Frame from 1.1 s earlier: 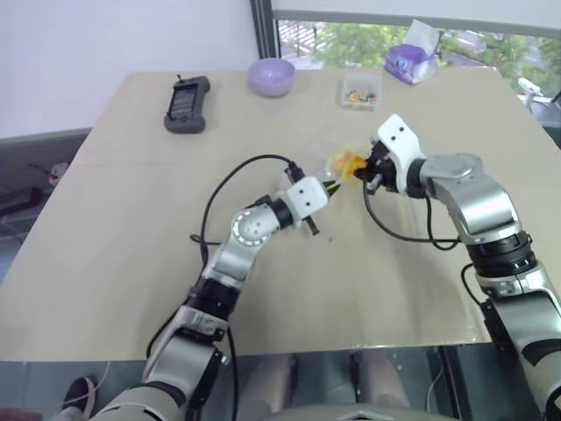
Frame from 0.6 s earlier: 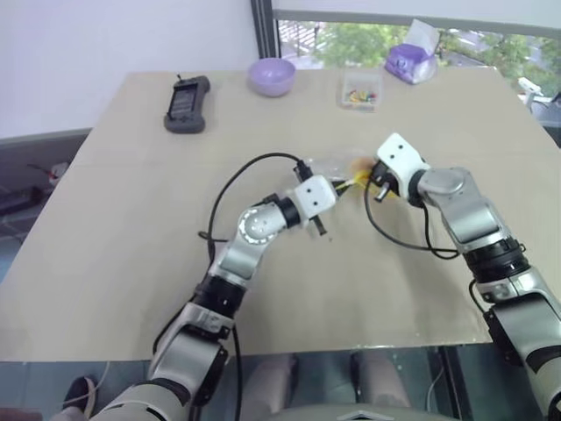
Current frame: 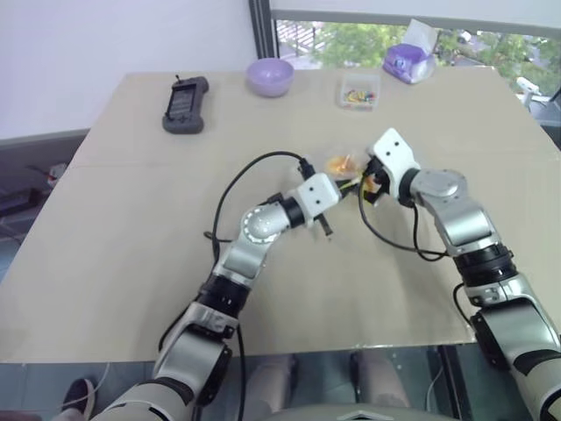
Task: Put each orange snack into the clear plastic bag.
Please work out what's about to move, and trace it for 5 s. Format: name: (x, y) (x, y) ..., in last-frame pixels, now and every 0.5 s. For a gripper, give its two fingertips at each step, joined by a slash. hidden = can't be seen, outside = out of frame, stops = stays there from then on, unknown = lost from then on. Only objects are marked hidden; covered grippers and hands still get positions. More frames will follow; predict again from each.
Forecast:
round orange bun: (352, 171) (364, 179) (359, 181) (360, 182) (363, 180) (375, 149) (377, 180) (372, 177) hidden hidden (383, 190)
clear plastic bag with yellow zipper: (339, 173) (350, 173) (353, 173) (354, 173) (352, 173) (369, 145) (370, 182) (369, 181) (369, 183) stops
left gripper: (352, 181)/(353, 184) (339, 171)/(342, 174) (332, 167)/(336, 171) (330, 168)/(334, 171) (330, 168)/(334, 171) (329, 118)/(331, 124) (328, 175)/(330, 179) (336, 182)/(338, 186) stops
right gripper: (359, 190)/(366, 167) (365, 190)/(383, 158) (381, 201)/(399, 166) (396, 208)/(407, 180) (390, 189)/(394, 183) (415, 126)/(419, 118) (408, 203)/(422, 182) (371, 187)/(377, 160) (358, 188)/(362, 170) (344, 190)/(347, 179) (339, 190)/(340, 184)

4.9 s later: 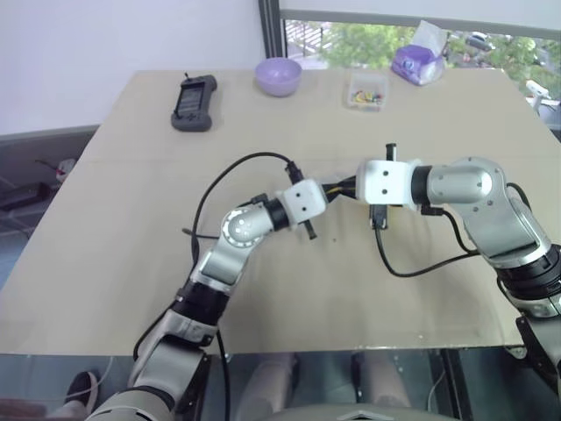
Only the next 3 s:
round orange bun: (384, 190) (381, 191) (378, 191) (376, 176) (375, 142) (373, 107) (360, 181)
clear plastic bag with yellow zipper: (368, 186) (367, 186) (365, 185) (365, 170) (367, 137) (368, 103) (351, 180)
left gripper: (341, 184)/(343, 189) (334, 180)/(335, 186) (326, 176)/(327, 183) (323, 155)/(323, 163) (322, 112)/(323, 121) (321, 68)/(323, 80) (305, 187)/(312, 211)
right gripper: (337, 190)/(337, 184) (350, 190)/(350, 183) (363, 189)/(363, 183) (382, 168)/(382, 162) (404, 125)/(404, 117) (425, 81)/(426, 73) (416, 211)/(428, 188)

